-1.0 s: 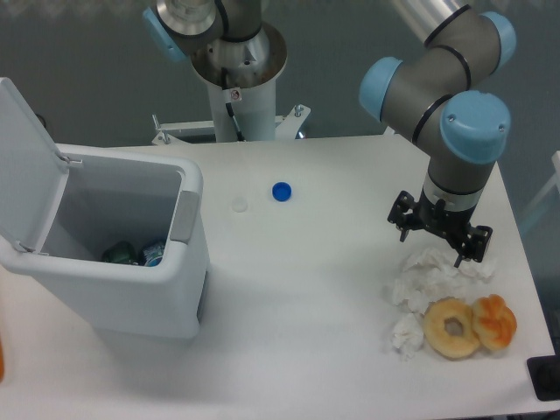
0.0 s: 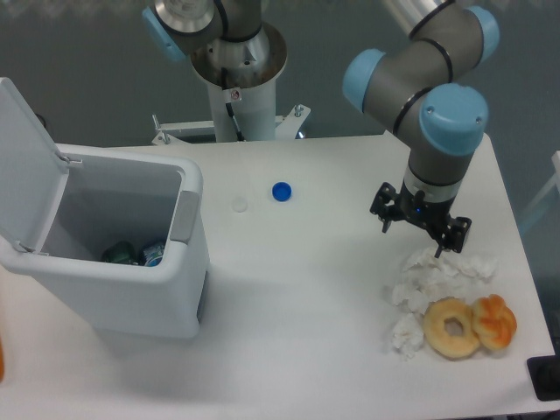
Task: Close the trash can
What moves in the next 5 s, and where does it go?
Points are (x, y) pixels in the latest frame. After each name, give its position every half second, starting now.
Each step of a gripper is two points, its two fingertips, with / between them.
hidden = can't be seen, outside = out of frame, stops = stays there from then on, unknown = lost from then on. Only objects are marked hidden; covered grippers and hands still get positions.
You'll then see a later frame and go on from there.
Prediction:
white trash can lid: (19, 166) (19, 166) (19, 166) (19, 166) (19, 166) (19, 166) (19, 166) (20, 166) (20, 167) (23, 168) (36, 171)
gripper: (440, 255)/(392, 231) (422, 225)/(374, 203) (366, 164)/(313, 143) (260, 125)/(202, 106) (175, 94)/(108, 74) (101, 83)/(34, 55) (60, 84)/outside (53, 107)/outside (67, 114)/outside (77, 117)/(5, 91) (109, 124)/(37, 103)

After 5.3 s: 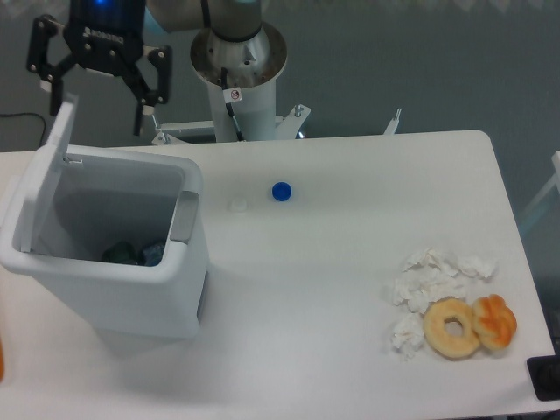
white trash can lid: (46, 173) (74, 189) (90, 202) (93, 206) (95, 209) stops
gripper: (135, 131)/(63, 113) (185, 151)/(114, 139) (216, 183)/(149, 177) (233, 208)/(169, 204) (239, 215)/(175, 212) (239, 219)/(176, 216) (239, 221)/(177, 218) (240, 220)/(177, 218) (270, 213)/(203, 214) (368, 218)/(304, 218) (434, 236)/(374, 231)

